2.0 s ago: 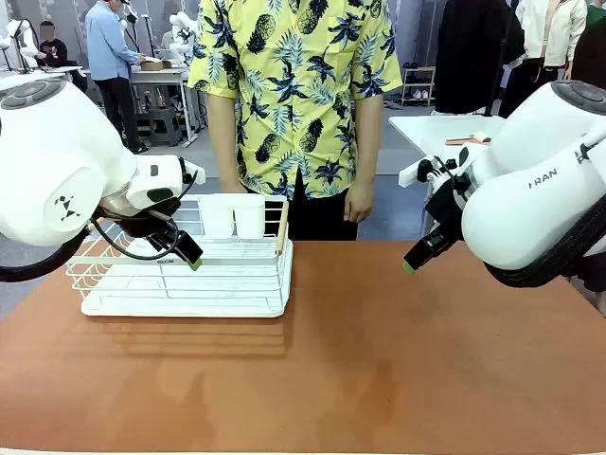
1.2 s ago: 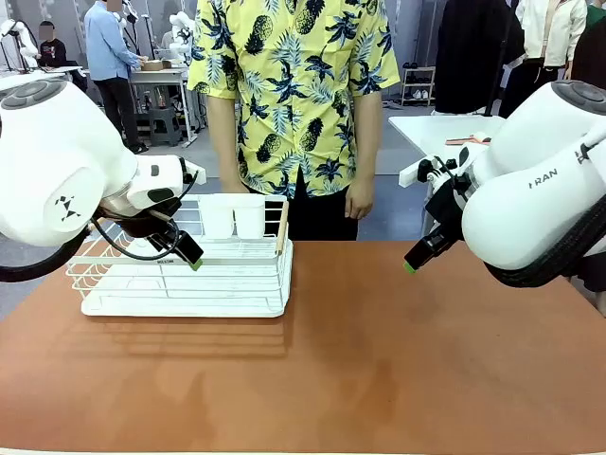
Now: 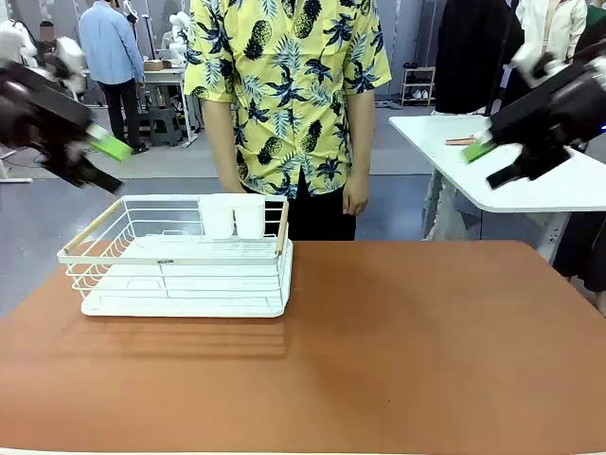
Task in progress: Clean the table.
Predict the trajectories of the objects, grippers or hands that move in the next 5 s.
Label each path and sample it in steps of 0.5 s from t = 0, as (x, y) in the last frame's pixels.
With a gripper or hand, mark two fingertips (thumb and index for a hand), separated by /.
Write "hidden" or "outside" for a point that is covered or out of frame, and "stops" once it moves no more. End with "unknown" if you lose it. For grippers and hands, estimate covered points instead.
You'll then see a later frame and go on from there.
pink lint roller: (471, 141) (471, 141) (471, 141) (471, 141) (471, 141) (471, 141) (471, 141) (431, 144) (382, 148) (309, 153) (291, 135)
hand on the left: (248, 209)/(241, 220) (249, 209)/(241, 220) (249, 209)/(241, 220) (246, 210)/(239, 222) (246, 216)/(239, 227) (299, 220)/(292, 228) (372, 193)/(364, 202) (359, 179)/(352, 189) (337, 164)/(330, 173) (315, 131)/(312, 137) (287, 136)/(283, 147)
hand on the right: (344, 209)/(349, 214) (345, 210)/(351, 216) (347, 210)/(352, 216) (345, 209)/(350, 215) (346, 192)/(350, 197) (413, 151)/(421, 152) (443, 136)/(454, 136) (416, 138)/(425, 142) (377, 137)/(383, 144) (320, 138)/(319, 146) (292, 120)/(294, 128)
robot's left gripper: (114, 150)/(115, 184) outside outside outside stops
robot's right gripper: (495, 181)/(476, 150) (595, 177)/(604, 118) outside outside stops

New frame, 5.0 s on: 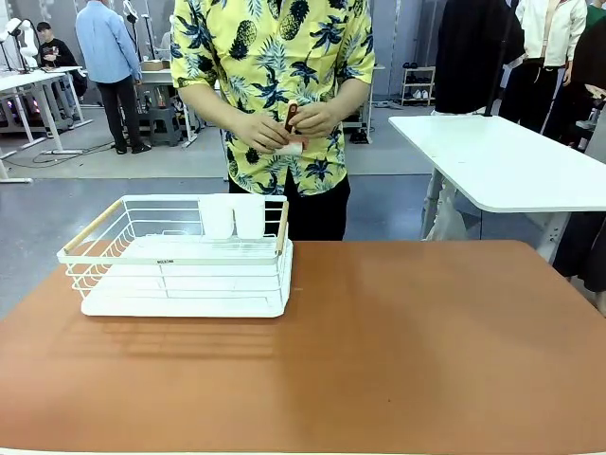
pink lint roller: (291, 135) (259, 152) (187, 156) (149, 158) (135, 162) (128, 166) (125, 167) (125, 168) (122, 171) stops
hand on the left: (287, 136)/(283, 147) (253, 147)/(250, 161) (184, 150)/(173, 160) (146, 150)/(132, 159) (131, 152)/(117, 162) (125, 156)/(109, 165) (121, 157)/(105, 164) (122, 158)/(105, 166) (120, 161)/(103, 168) stops
hand on the right: (292, 120)/(294, 128) (356, 202)/(358, 216) (379, 220)/(382, 228) (379, 226)/(380, 233) (365, 224)/(365, 232) stops
robot's left gripper: outside outside outside outside outside outside outside (57, 105)/(47, 165) (82, 126)/(69, 180) (94, 134)/(80, 186) (98, 140)/(87, 182)

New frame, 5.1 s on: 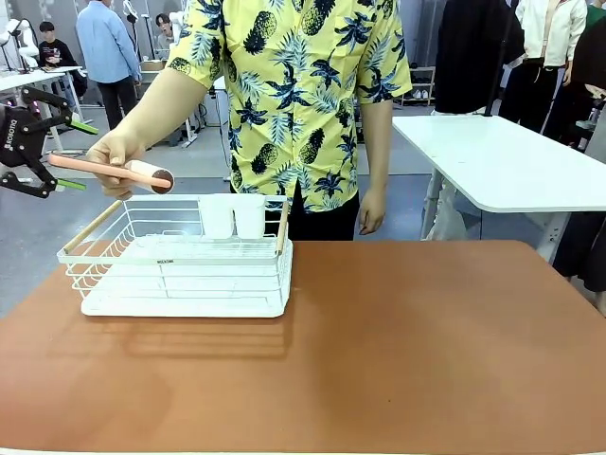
white wire dish rack: (180, 258) (180, 258) (180, 258) (180, 258) (180, 258) (180, 258) (180, 258) (200, 246) (250, 215) (307, 180) (328, 156)
hand on the left: (116, 163)/(101, 170) (120, 162)/(103, 169) (123, 160)/(106, 169) (130, 167)/(121, 172) (221, 192)/(207, 203) (191, 217)/(187, 227) (116, 222)/(101, 233) (143, 210)/(129, 225) (182, 191)/(172, 206) (225, 169)/(218, 185) (244, 152)/(238, 167)
hand on the right: (361, 226)/(361, 234) (361, 226)/(361, 234) (361, 226)/(361, 234) (359, 227)/(359, 235) (353, 228)/(354, 237) (337, 226)/(338, 234) (305, 227)/(312, 243) (312, 224)/(319, 246) (348, 200)/(354, 221) (391, 170)/(397, 188) (402, 147)/(407, 164)
robot's left gripper: (99, 143)/(90, 180) (102, 152)/(98, 169) (102, 162)/(102, 162) (105, 157)/(102, 168) stops

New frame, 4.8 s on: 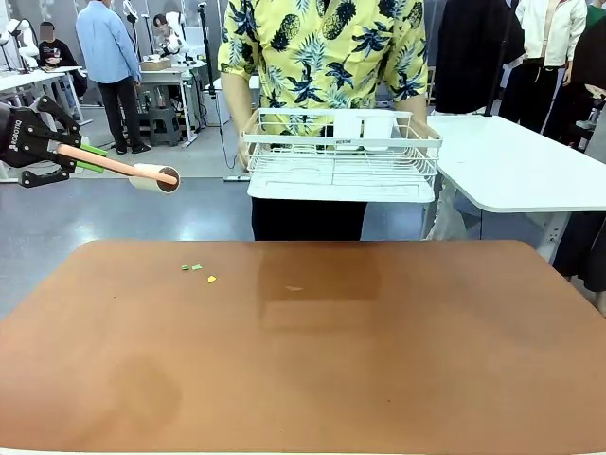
white wire dish rack: (341, 158) (308, 152) (275, 145) (291, 144) (303, 143) (305, 140) stops
pink lint roller: (126, 170) (107, 178) (89, 186) (46, 195) (19, 202) (50, 215) (90, 229) (108, 238) (118, 243) (123, 243) (129, 244)
hand on the left: (250, 156)/(246, 172) (234, 145)/(225, 161) (218, 134)/(204, 150) (232, 134)/(220, 151) (243, 132)/(232, 150) (245, 126)/(235, 145) stops
hand on the right: (417, 152)/(422, 169) (379, 139)/(385, 156) (342, 126)/(347, 143) (358, 127)/(364, 144) (371, 127)/(376, 144) stops
robot's left gripper: (105, 157)/(102, 168) (105, 157)/(102, 168) (71, 163)/(62, 171) (23, 170)/(11, 169) (19, 180)/(8, 176) (31, 184)/(21, 180) (88, 215)/(79, 214) (103, 218)/(95, 218) (118, 226)/(109, 226) (131, 229)/(123, 230) (147, 236)/(139, 237)

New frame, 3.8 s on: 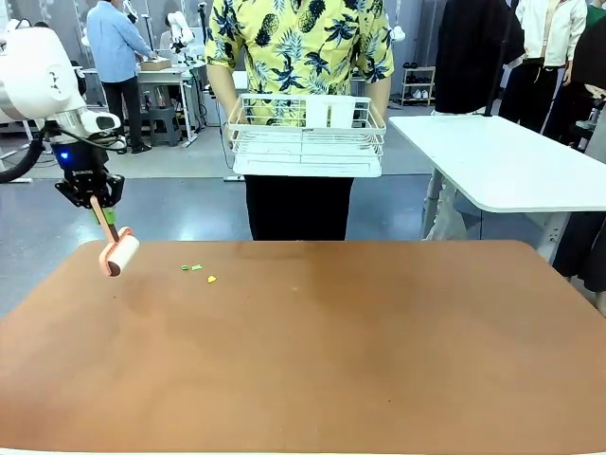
pink lint roller: (116, 243) (121, 243) (127, 244) (132, 244) (138, 245) (143, 245) (149, 246) (154, 246) (160, 247) (165, 247) (171, 247)
hand on the left: (246, 124)/(236, 144) (246, 125)/(235, 145) (245, 126)/(235, 146) (245, 128)/(235, 147) (244, 129)/(234, 148) (244, 130)/(234, 149) (243, 131)/(234, 150) (243, 132)/(234, 151) stops
robot's left gripper: (110, 222)/(101, 223) (125, 228)/(117, 228) (141, 234)/(133, 235) (156, 236)/(148, 238) (174, 237)/(166, 239) (185, 238)/(177, 240) (185, 238)/(177, 240) (185, 238)/(177, 240) (193, 242)/(186, 244) stops

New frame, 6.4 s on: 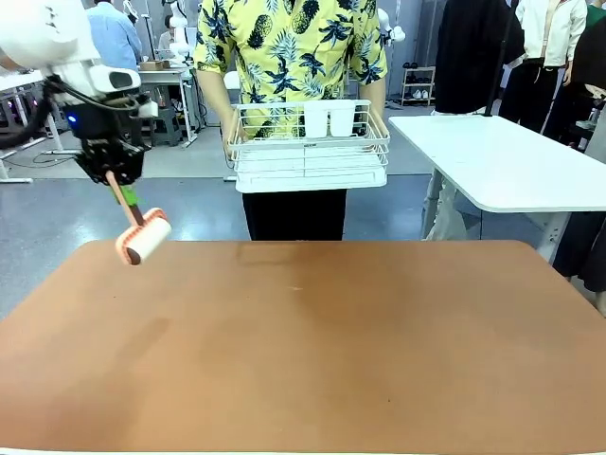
white wire dish rack: (310, 147) (308, 146) (302, 147) (295, 148) (292, 162) (293, 191) (295, 226) (297, 261) stops
pink lint roller: (138, 226) (70, 209) (56, 206) (56, 207) (56, 208) (56, 208) (56, 208) (56, 208) (56, 208) (61, 208) (88, 208)
hand on the left: (241, 138)/(232, 157) (239, 138)/(230, 157) (232, 140)/(224, 159) (223, 142)/(217, 161) (221, 151)/(213, 171) (219, 170)/(209, 189) (213, 192)/(203, 210) (207, 214)/(197, 230) (232, 219)/(224, 232) (247, 220)/(240, 231) (220, 203)/(212, 214)
hand on the right: (371, 130)/(378, 147) (370, 130)/(377, 147) (364, 130)/(371, 148) (356, 131)/(364, 148) (358, 139)/(366, 158) (367, 161)/(377, 180) (378, 188)/(389, 208) (389, 216)/(401, 235) (376, 222)/(383, 236) (359, 224)/(363, 233) (329, 209)/(334, 218)
robot's left gripper: (134, 204)/(126, 204) (58, 181)/(48, 180) (46, 182)/(35, 180) (48, 182)/(38, 180) (48, 182)/(38, 180) (48, 182)/(38, 180) (48, 182)/(38, 180) (48, 182)/(38, 180) (48, 182)/(38, 180) (48, 182)/(38, 180) (78, 184)/(66, 186)

